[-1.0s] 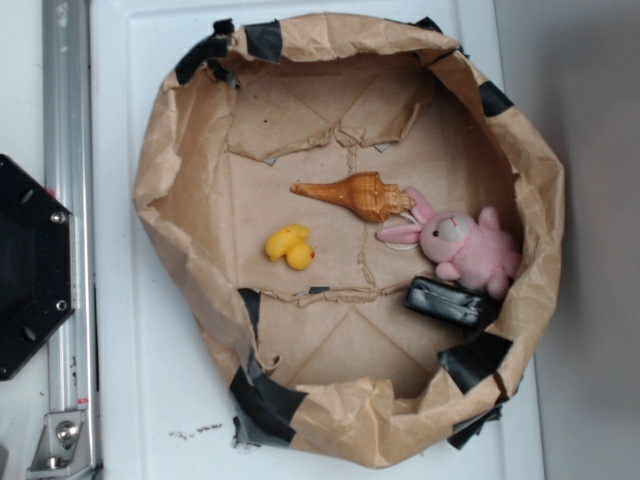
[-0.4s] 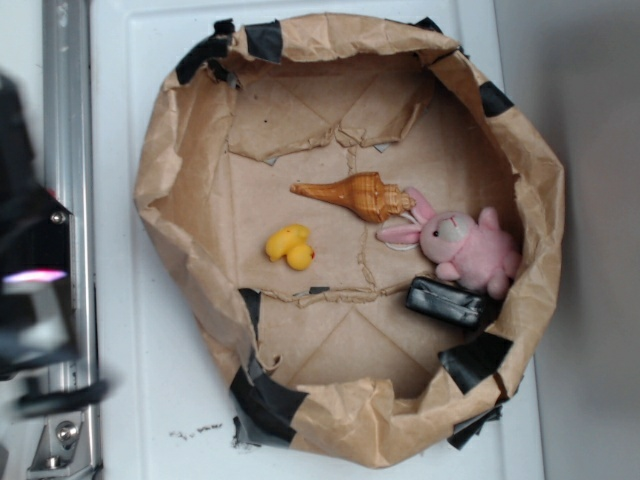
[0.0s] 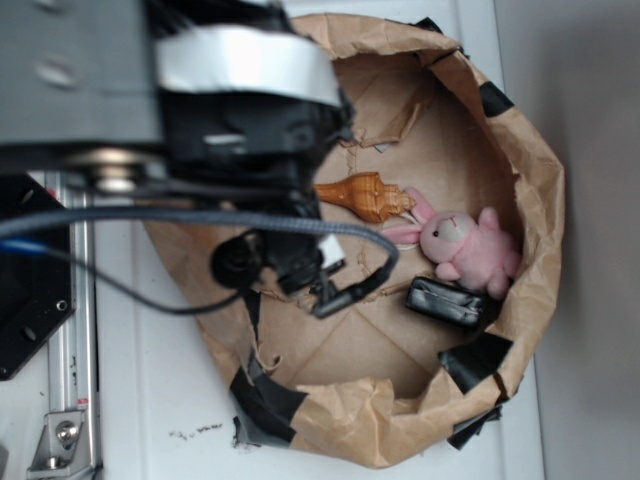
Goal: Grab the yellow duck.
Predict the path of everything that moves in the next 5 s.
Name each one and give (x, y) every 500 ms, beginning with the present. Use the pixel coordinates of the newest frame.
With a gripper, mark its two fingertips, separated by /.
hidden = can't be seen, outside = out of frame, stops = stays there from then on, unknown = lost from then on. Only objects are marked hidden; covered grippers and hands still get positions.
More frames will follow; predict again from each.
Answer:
yellow rubber duck: hidden (290, 246) hidden hidden hidden hidden hidden hidden (257, 245) hidden hidden
black robot gripper: (306, 272)/(274, 160) (306, 262)/(282, 178) (298, 262)/(275, 186) (294, 262)/(273, 194) (281, 307)/(268, 239) (265, 363)/(261, 293) (262, 346)/(254, 276) (263, 314)/(250, 246) (276, 292)/(260, 222) (260, 291)/(245, 220) (250, 290)/(236, 218)

